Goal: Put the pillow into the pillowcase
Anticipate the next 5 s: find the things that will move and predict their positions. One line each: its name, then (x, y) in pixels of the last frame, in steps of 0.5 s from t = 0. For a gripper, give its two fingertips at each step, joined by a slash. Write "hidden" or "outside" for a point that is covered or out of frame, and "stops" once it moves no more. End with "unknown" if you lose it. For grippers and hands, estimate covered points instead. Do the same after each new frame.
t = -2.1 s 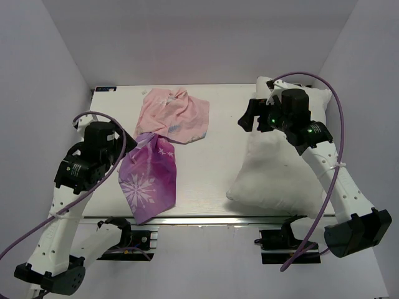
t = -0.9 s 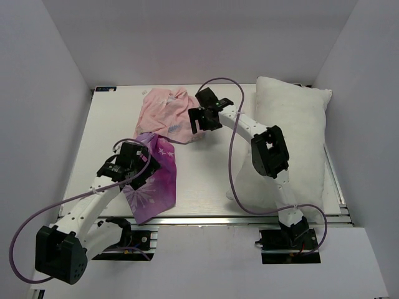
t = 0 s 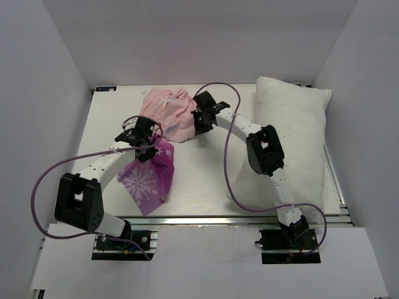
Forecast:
pink and purple pillowcase: (157, 143) (169, 128) (182, 123) (171, 145) (156, 137) (159, 135) (159, 135) (159, 135) (160, 134) (154, 117) (145, 110)
robot's left gripper: (149, 156)/(149, 156) (105, 128)/(105, 128) (33, 111)/(33, 111) (107, 92)/(107, 92) (108, 120)/(125, 108) (81, 167)/(91, 149) (88, 182)/(96, 164) (93, 183)/(98, 169) (98, 164)/(98, 164) (71, 112)/(71, 112) (3, 66)/(3, 66)
robot's right gripper: (196, 133)/(196, 133) (238, 59)/(238, 59) (318, 33)/(318, 33) (247, 57)/(247, 57) (218, 100)/(235, 98) (212, 135)/(227, 125) (207, 183)/(218, 169) (211, 188)/(222, 173) (209, 173)/(209, 173) (213, 124)/(213, 124) (241, 85)/(241, 85)

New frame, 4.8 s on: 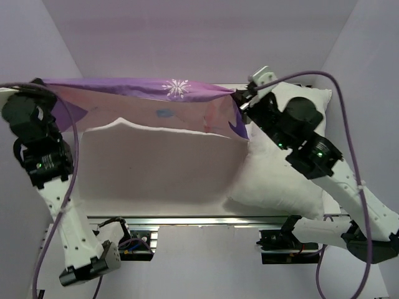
pink and purple pillowcase: (150, 107) (134, 115) (140, 150) (149, 160) (157, 167) stops
white pillow: (286, 148) (286, 148) (286, 148) (286, 148) (286, 148) (286, 148) (285, 147) (268, 134) (252, 132) stops
robot's left gripper: (35, 78)/(35, 78) outside (60, 74)/(60, 74) (91, 106)/(105, 93) (105, 120)/(119, 106) (131, 141)/(146, 130) (139, 147)/(155, 137) (137, 147)/(153, 137) (137, 150)/(154, 141) (144, 152)/(161, 146) (151, 159)/(169, 154)
robot's right gripper: (231, 90)/(231, 90) (268, 69)/(268, 69) (214, 78)/(214, 78) (204, 101)/(217, 92) (203, 124)/(217, 113) (240, 149)/(262, 143) (272, 183)/(279, 183) (251, 126)/(251, 126) (216, 128)/(233, 120) (218, 138)/(227, 121) (215, 154)/(223, 146)

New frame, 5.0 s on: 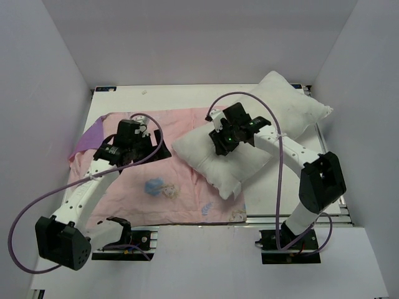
pink and purple pillowcase: (157, 167) (157, 167) (157, 167) (157, 167) (157, 165) (155, 164) (153, 163) (151, 163) (148, 163) (146, 163) (145, 164)
white pillow: (251, 134) (256, 118) (261, 114) (263, 116) (263, 121) (264, 132) (258, 136) (249, 131) (248, 129) (247, 130) (249, 133)
robot's left gripper: (152, 159)/(170, 155) (167, 164)/(187, 163) (178, 168)/(193, 168) (183, 174)/(192, 174) (184, 163)/(184, 163) (179, 159)/(179, 159) (180, 160)/(180, 160) (179, 162)/(179, 162) (179, 161)/(179, 161) (178, 160)/(178, 160) (181, 152)/(184, 152)
robot's right gripper: (217, 152)/(222, 148) (242, 108)/(242, 108) (257, 102)/(257, 102) (260, 110)/(260, 110) (257, 123)/(257, 123) (255, 145)/(255, 145) (221, 142)/(221, 142) (205, 123)/(205, 123) (197, 124)/(197, 124) (195, 121)/(195, 121) (184, 134)/(191, 133)

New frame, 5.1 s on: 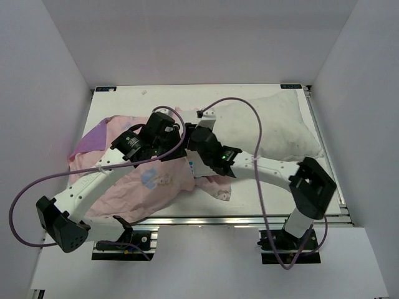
white pillow: (249, 134) (244, 135) (243, 135) (244, 136) (245, 137) (245, 138) (242, 137) (240, 137) (239, 136) stops
robot's left gripper: (177, 156)/(186, 153) (162, 151)/(184, 145) (154, 115)/(174, 109) (167, 120)/(175, 119) (175, 117)/(175, 117) (190, 105)/(190, 105) (193, 111)/(193, 111) (186, 117)/(197, 115) (164, 137)/(185, 132) (176, 181)/(193, 177) (177, 176)/(181, 175)
robot's right gripper: (183, 134)/(196, 133) (200, 123)/(220, 119) (197, 109)/(208, 95) (199, 121)/(205, 113) (202, 118)/(202, 118) (196, 113)/(196, 113) (196, 111)/(196, 111) (198, 113)/(215, 110) (213, 140)/(225, 124) (201, 166)/(211, 150) (201, 159)/(208, 151)

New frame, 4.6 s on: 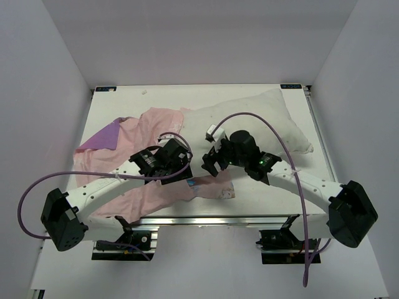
pink and purple pillowcase: (143, 166) (143, 166) (142, 165) (142, 166) (143, 167) (143, 169) (143, 170) (143, 170) (138, 158) (135, 152) (133, 150)
white pillow: (239, 136) (236, 136) (232, 135) (229, 137) (227, 141) (225, 145) (223, 147) (222, 147) (223, 154) (221, 159) (217, 162)
robot's left gripper: (175, 179)/(191, 175) (178, 175)/(178, 175) (192, 161)/(192, 161) (193, 167)/(193, 167) (177, 162)/(200, 158) (150, 119)/(170, 112) (154, 131)/(171, 128) (164, 131)/(164, 131) (174, 104)/(174, 104) (172, 109)/(174, 109) (170, 105)/(170, 105)
robot's right gripper: (201, 165)/(212, 150) (203, 156)/(206, 153) (195, 142)/(195, 142) (185, 162)/(185, 162) (194, 155)/(209, 145) (202, 107)/(218, 96) (193, 133)/(202, 121) (194, 139)/(194, 139) (195, 122)/(195, 122) (191, 131)/(191, 131) (191, 130)/(191, 130)

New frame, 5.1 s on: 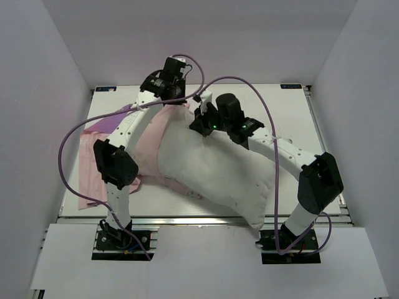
pink and purple pillowcase: (136, 148) (146, 128) (141, 132) (140, 133) (139, 133) (141, 128) stops
white pillow: (218, 161) (213, 151) (211, 153) (211, 154) (209, 156) (207, 157) (204, 156) (204, 152) (208, 148) stops
robot's left gripper: (180, 102)/(180, 102) (189, 105)/(189, 105) (181, 110)/(181, 110) (178, 108)/(178, 108) (180, 106)/(180, 106) (195, 100)/(195, 100) (201, 125)/(201, 125) (192, 128)/(207, 128) (169, 134)/(191, 130) (142, 186)/(159, 174) (146, 175)/(162, 165)
robot's right gripper: (190, 126)/(190, 126) (186, 111)/(186, 111) (194, 126)/(207, 113) (215, 102)/(225, 93) (204, 124)/(204, 124) (197, 116)/(197, 116) (195, 117)/(195, 117) (195, 110)/(207, 106) (205, 109)/(224, 104) (184, 151)/(194, 130) (181, 167)/(188, 149)

